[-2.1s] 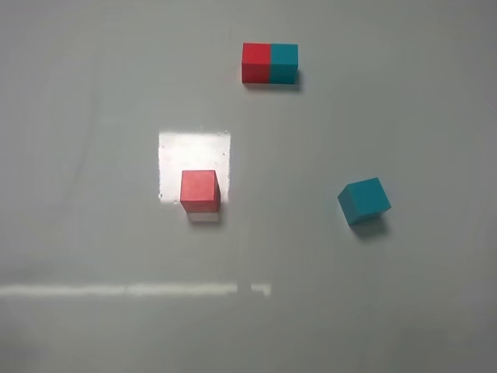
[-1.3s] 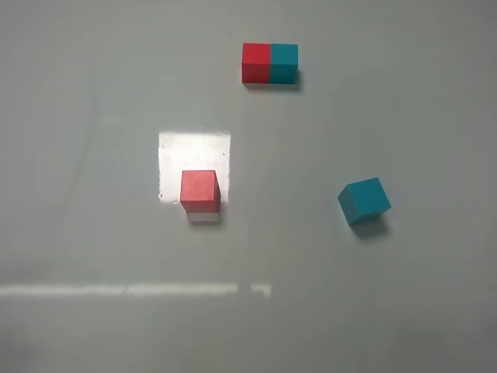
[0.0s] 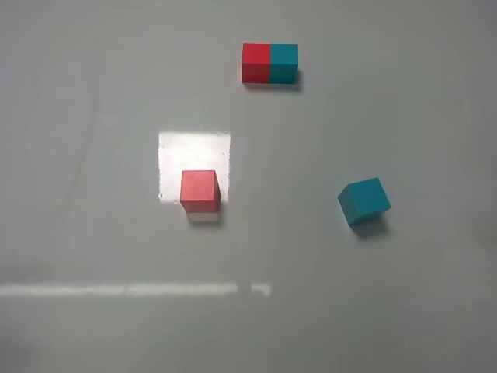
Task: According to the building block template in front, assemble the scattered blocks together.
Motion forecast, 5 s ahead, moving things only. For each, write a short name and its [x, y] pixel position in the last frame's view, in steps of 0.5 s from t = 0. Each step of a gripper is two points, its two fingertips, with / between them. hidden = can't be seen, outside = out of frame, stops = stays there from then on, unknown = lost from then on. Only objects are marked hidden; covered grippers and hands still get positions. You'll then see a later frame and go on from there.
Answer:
teal cube: [364, 201] [364, 201] [364, 201] [364, 201] [364, 201] [365, 205] [360, 198] [349, 178] hidden hidden hidden
black robot gripper: outside [469, 135]/[457, 225] [396, 148]/[393, 231] [362, 161]/[369, 240] [349, 171]/[361, 246] [352, 185]/[361, 236] [350, 183]/[352, 219] [332, 164]/[326, 200] [285, 170]/[280, 205] [243, 175]/[240, 209] [237, 174]/[234, 208]

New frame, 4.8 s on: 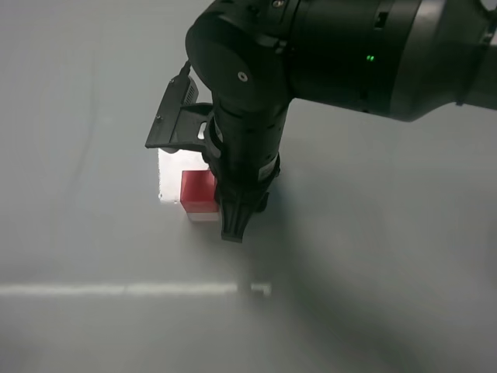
teal cube: hidden hidden hidden hidden hidden [216, 201] [216, 201] [217, 199] [227, 195] [254, 161] [277, 167]
red cube: [200, 191] [196, 192] [190, 193] [184, 194] [182, 194] hidden hidden hidden hidden [219, 159] [243, 166]
black robot gripper: [240, 173]/[238, 207] [232, 176]/[227, 210] [225, 180]/[218, 214] [219, 183]/[211, 218] [209, 170]/[198, 220] [196, 152]/[181, 222] [194, 165]/[183, 222] [194, 177]/[187, 212] [205, 175]/[200, 209] [231, 143]/[229, 176] [256, 148]/[255, 180]

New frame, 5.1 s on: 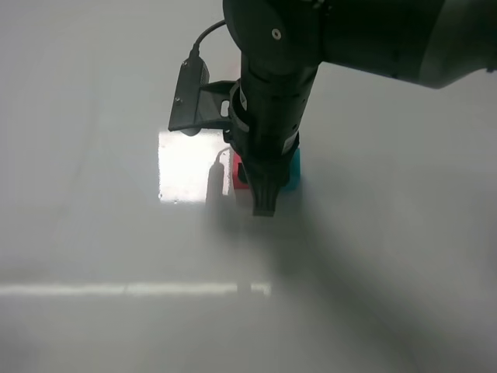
teal cube: [283, 169] [279, 168] [276, 167] stops
red cube: [249, 168] [246, 166] [243, 165] stops
black robot gripper: [262, 149]/[262, 181] [260, 148]/[258, 180] [257, 146]/[254, 179] [254, 145]/[251, 178] [255, 135]/[251, 185] [277, 98]/[271, 157] [376, 45]/[362, 104] outside outside outside outside

